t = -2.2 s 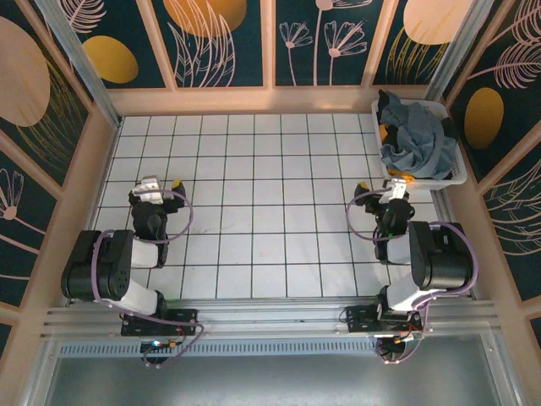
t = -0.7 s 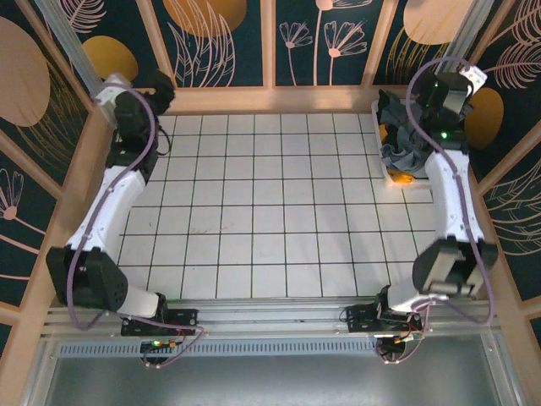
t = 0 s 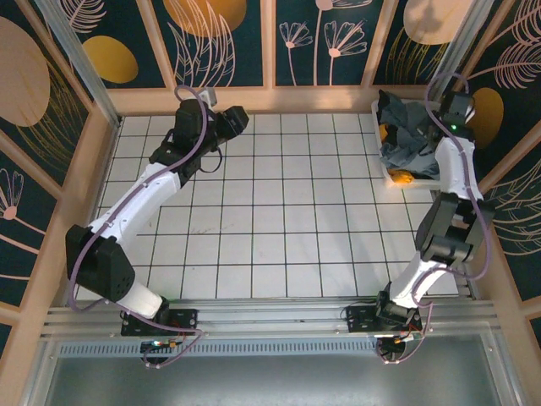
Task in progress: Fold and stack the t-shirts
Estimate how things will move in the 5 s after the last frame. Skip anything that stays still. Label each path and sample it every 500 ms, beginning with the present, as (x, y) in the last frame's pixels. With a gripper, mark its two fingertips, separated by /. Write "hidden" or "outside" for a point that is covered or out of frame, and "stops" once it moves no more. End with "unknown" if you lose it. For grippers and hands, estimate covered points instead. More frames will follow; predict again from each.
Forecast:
grey-blue t-shirt: (416, 140) (366, 110) (318, 138) (271, 181) (252, 198) (252, 198) (252, 198) (257, 173) (263, 144) (288, 143) (316, 167)
robot's left gripper: (231, 119)/(244, 113) (216, 124)/(228, 117) (181, 127)/(198, 115) (210, 161)/(227, 150) (199, 196)/(210, 187) (193, 222)/(205, 212) (199, 217)/(199, 216) (197, 171)/(197, 171) (176, 88)/(176, 87) (182, 66)/(182, 66) (258, 110)/(262, 102)
robot's right gripper: (432, 129)/(433, 130) (389, 40)/(390, 41) (288, 114)/(292, 115) (299, 171)/(311, 176) (254, 228)/(270, 223) (249, 236)/(262, 229) (262, 235)/(263, 235) (293, 165)/(294, 165) (318, 92)/(318, 92) (352, 66)/(352, 67) (325, 97)/(325, 97)

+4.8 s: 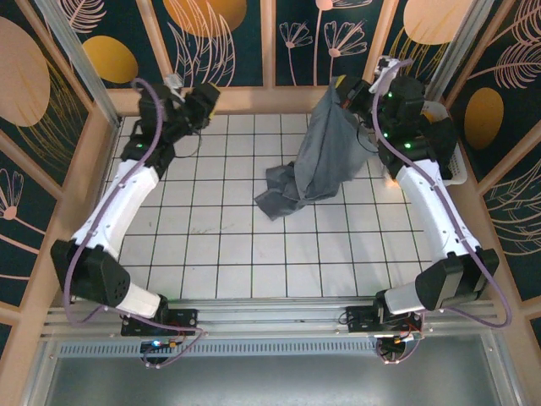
grey-blue t-shirt: (323, 161) (307, 178) (310, 177) (312, 176) (316, 174) (327, 160) (347, 126) (345, 135) (285, 196) (266, 191) (267, 181)
robot's left gripper: (216, 100)/(219, 90) (261, 136)/(270, 129) (263, 156)/(275, 156) (285, 156)/(299, 163) (301, 159)/(311, 165) (312, 143)/(313, 143) (352, 90)/(352, 90) (291, 47)/(292, 47) (188, 169)/(188, 169) (176, 172)/(177, 171) (164, 182)/(165, 181)
robot's right gripper: (340, 79)/(340, 79) (301, 120)/(302, 120) (322, 121)/(322, 121) (351, 120)/(351, 120) (353, 122)/(353, 122) (380, 98)/(381, 98) (432, 6)/(432, 7) outside (273, 125)/(283, 132) (315, 208)/(325, 215) (322, 175)/(332, 181)

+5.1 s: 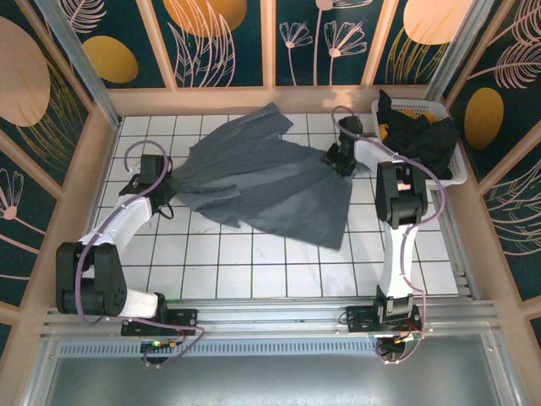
grey-blue t-shirt: (267, 180) (267, 176) (267, 176) (267, 176) (267, 176) (267, 176) (267, 171) (262, 138) (252, 114) (252, 145) (248, 158)
robot's left gripper: (165, 189)/(165, 188) (170, 214)/(180, 206) (179, 217)/(185, 200) (187, 215)/(188, 211) (182, 208)/(182, 207) (183, 207)/(183, 207) (186, 197)/(186, 197) (167, 97)/(167, 96) (95, 47)/(95, 47) (138, 43)/(139, 42) outside
robot's right gripper: (326, 164)/(336, 171) (327, 157)/(342, 164) (327, 189)/(340, 198) (330, 193)/(343, 203) (348, 210)/(358, 221) (342, 227)/(355, 236) (347, 213)/(347, 213) (360, 88)/(361, 88) (404, 58)/(404, 58) (375, 35)/(375, 35) (392, 4)/(392, 4)

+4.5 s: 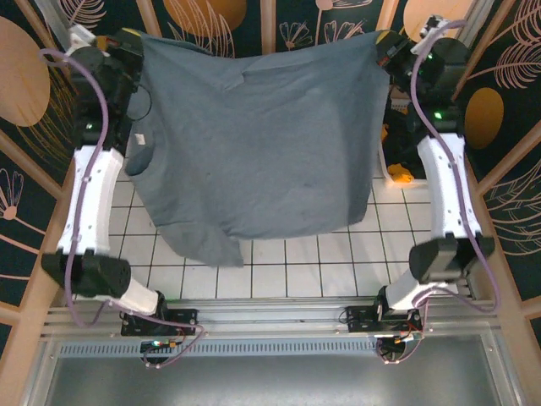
grey-blue t-shirt: (252, 144) (248, 157) (244, 170) (241, 180) (242, 182) (242, 182) (253, 178) (265, 174) stops
robot's left gripper: (130, 33)/(130, 33) outside (136, 151)/(139, 137) (175, 212)/(180, 201) (198, 210)/(204, 204) (169, 206)/(173, 198) (185, 174)/(193, 165) (227, 198)/(237, 197) (235, 218)/(247, 221) (235, 222)/(238, 223) (215, 226)/(216, 226)
robot's right gripper: (383, 35)/(383, 36) (381, 5)/(382, 5) (375, 129)/(380, 134) (354, 198)/(364, 208) (309, 188)/(318, 193) (307, 169)/(316, 175) (342, 166)/(350, 175) (325, 147)/(337, 155) (327, 171)/(339, 179) (328, 170)/(339, 179) (331, 170)/(342, 178)

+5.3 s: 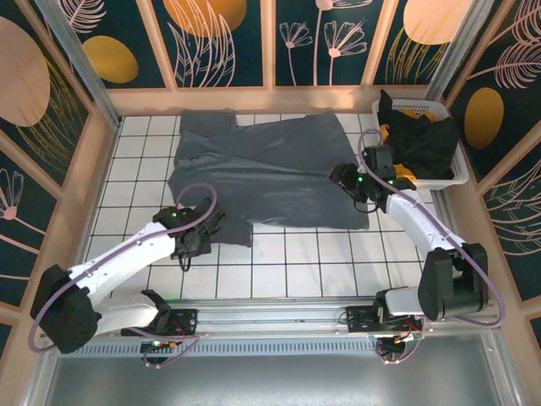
robot's left gripper: (192, 247)/(192, 247) (176, 267)/(198, 261) (179, 265)/(191, 255) (179, 276)/(195, 261) (185, 287)/(189, 270) (183, 273)/(185, 248) (186, 278)/(186, 262) (183, 233)/(184, 233) (175, 223)/(176, 223) (179, 240)/(179, 239) (178, 267)/(179, 267)
robot's right gripper: (333, 176)/(344, 185) (339, 189)/(350, 199) (350, 204)/(361, 214) (358, 215)/(368, 227) (357, 215)/(366, 227) (357, 217)/(366, 228) (357, 215)/(366, 226) (365, 214)/(373, 225) (369, 220)/(376, 227) (367, 227)/(373, 235) (371, 232)/(371, 232)

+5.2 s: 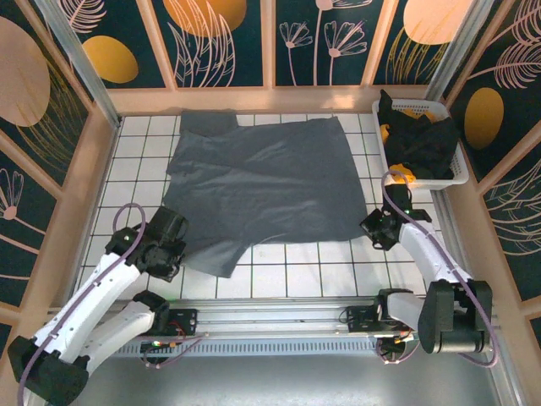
grey-blue t-shirt: (259, 188) (260, 183) (262, 169) (261, 167) (261, 167) (261, 167) (261, 167) (261, 167) (260, 167) (254, 174) (254, 191)
robot's left gripper: (178, 261)/(178, 261) (185, 218)/(186, 218) (177, 173)/(178, 172) (178, 157)/(178, 157) (177, 157)/(193, 149) (173, 197)/(184, 189) (170, 228)/(178, 214) (174, 213)/(175, 211) (170, 214)/(170, 213) (159, 221)/(160, 221) (155, 246)/(155, 245)
robot's right gripper: (369, 233)/(369, 233) (364, 211)/(365, 211) (360, 180)/(360, 180) (356, 171)/(356, 171) (353, 162)/(359, 169) (348, 175)/(357, 182) (354, 200)/(365, 210) (356, 199)/(366, 208) (358, 200)/(362, 203) (355, 214)/(355, 214) (358, 243)/(358, 243)

